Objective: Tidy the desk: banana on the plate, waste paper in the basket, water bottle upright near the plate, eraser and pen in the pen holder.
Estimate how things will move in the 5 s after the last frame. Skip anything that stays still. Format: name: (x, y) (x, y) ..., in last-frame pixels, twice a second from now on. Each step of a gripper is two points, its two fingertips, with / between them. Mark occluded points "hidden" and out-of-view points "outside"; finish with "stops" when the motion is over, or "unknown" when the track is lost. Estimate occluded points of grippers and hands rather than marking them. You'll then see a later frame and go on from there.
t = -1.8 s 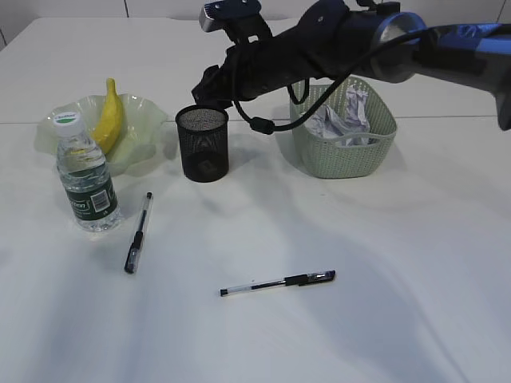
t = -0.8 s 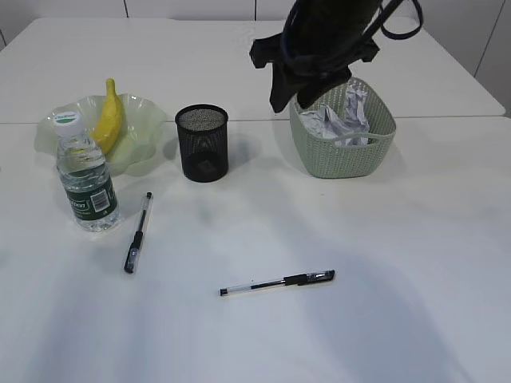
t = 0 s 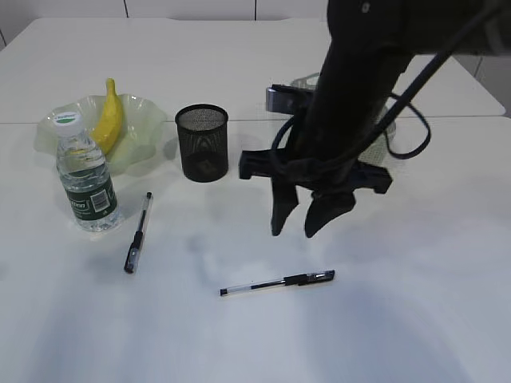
black capped clear pen: (278, 283) (278, 283) (278, 283) (278, 283) (278, 283) (278, 283) (278, 283) (278, 283) (280, 286) (283, 291) (286, 289)
robot's right gripper: (276, 229)/(304, 231) (275, 231)/(293, 250) (283, 261)/(293, 284) (281, 252)/(289, 273) (279, 265)/(287, 288) (278, 256)/(290, 286) (287, 256)/(300, 285) (289, 270)/(302, 298) (288, 271)/(299, 295) (298, 284)/(301, 290) (303, 285)/(306, 288)

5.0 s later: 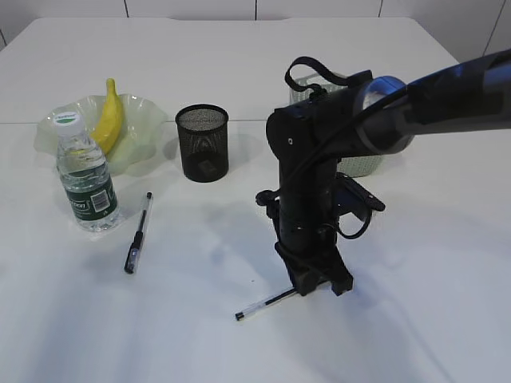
black capped clear pen: (286, 294) (293, 230) (298, 168) (277, 119) (235, 78) (215, 48) (199, 53) (192, 68) (191, 80) (192, 92) (192, 96)
robot's right gripper: (303, 286)/(305, 289) (306, 218)/(309, 219) (303, 158)/(306, 158) (277, 112)/(280, 111) (233, 65)/(236, 64) (214, 23)/(217, 22) (196, 34)/(199, 34) (191, 56)/(194, 56) (190, 65)/(193, 65) (190, 80)/(193, 79) (191, 83)/(194, 82)

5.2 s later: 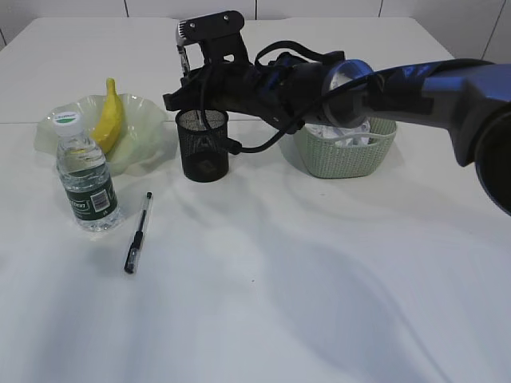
black capped clear pen: (192, 97) (192, 119) (195, 136) stops
robot's left gripper: outside outside outside outside outside outside outside (49, 213)/(85, 215) (100, 235)/(130, 235) (129, 240)/(156, 239) (124, 245)/(151, 244)
robot's right gripper: (190, 83)/(194, 82) (188, 84)/(196, 81) (197, 79)/(207, 76) (233, 21)/(240, 20) (281, 56)/(283, 56) (300, 97)/(301, 96) (382, 157)/(384, 156) (376, 151)/(378, 151) stops

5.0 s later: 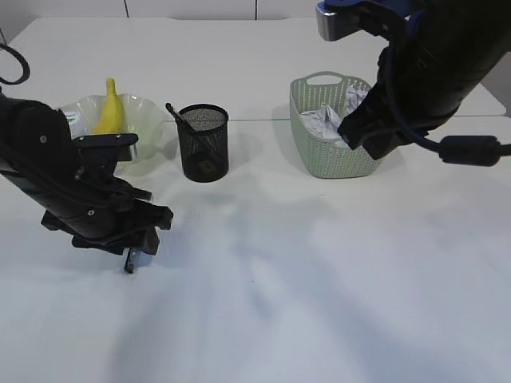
black capped clear pen: (139, 233) (139, 233) (139, 233) (141, 233) (142, 233) (149, 232) (148, 226) (147, 192) (147, 159) (141, 139) (128, 129)
robot's left gripper: (125, 248)/(152, 247) (123, 247)/(150, 247) (123, 258)/(150, 258) (121, 262)/(146, 262) (126, 262)/(141, 262) (129, 263)/(135, 263) (128, 254)/(134, 254) (137, 235)/(142, 236) (114, 196)/(120, 197) (108, 184)/(114, 186) (60, 174)/(67, 176)
robot's right gripper: (375, 149)/(377, 148) (376, 149)/(377, 148) (376, 149)/(377, 148) (375, 149)/(377, 148) (375, 149)/(377, 148) (375, 148)/(377, 147) (375, 148)/(377, 147) (376, 148)/(377, 147) (390, 141)/(391, 140) (404, 146)/(405, 145) (328, 173)/(330, 172)

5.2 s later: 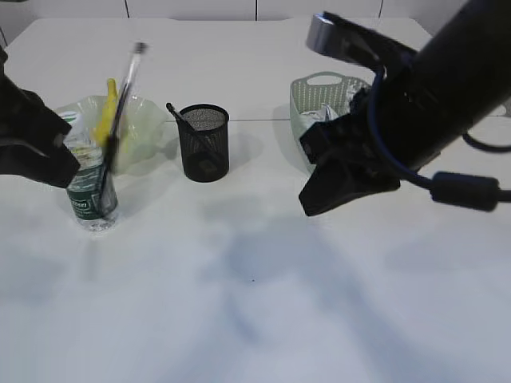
black capped clear pen: (119, 130) (223, 263) (228, 260) stops
robot's left gripper: (53, 171)/(58, 172) (58, 174)/(58, 174) (58, 174)/(58, 174) (58, 174)/(58, 174) (58, 174)/(58, 174) (38, 155)/(38, 155) (2, 153)/(2, 153) outside outside stops
robot's right gripper: (311, 204)/(312, 204) (284, 187)/(285, 188) (283, 185)/(284, 186) (283, 186)/(284, 186) (284, 189)/(285, 189) (302, 153)/(303, 153) (247, 195)/(249, 194) (235, 220)/(246, 215) (207, 240)/(223, 232) (214, 252)/(228, 243) (217, 255)/(232, 247)

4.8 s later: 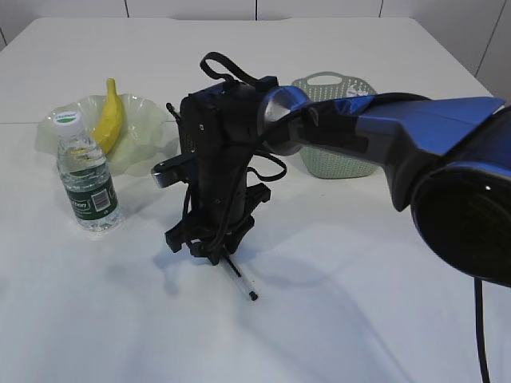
black capped clear pen: (228, 260) (227, 260) (225, 245) (221, 177) (253, 127) (239, 79) (212, 73) (204, 71) (207, 73) stops
robot's right gripper: (216, 258)/(230, 249) (222, 252)/(228, 249) (219, 245)/(221, 243) (208, 158)/(211, 157) (265, 116)/(268, 115) (238, 74)/(241, 73) (210, 68)/(213, 67) (204, 67)/(207, 66) (208, 69)/(211, 69) (212, 65)/(214, 64) (210, 75)/(213, 75)

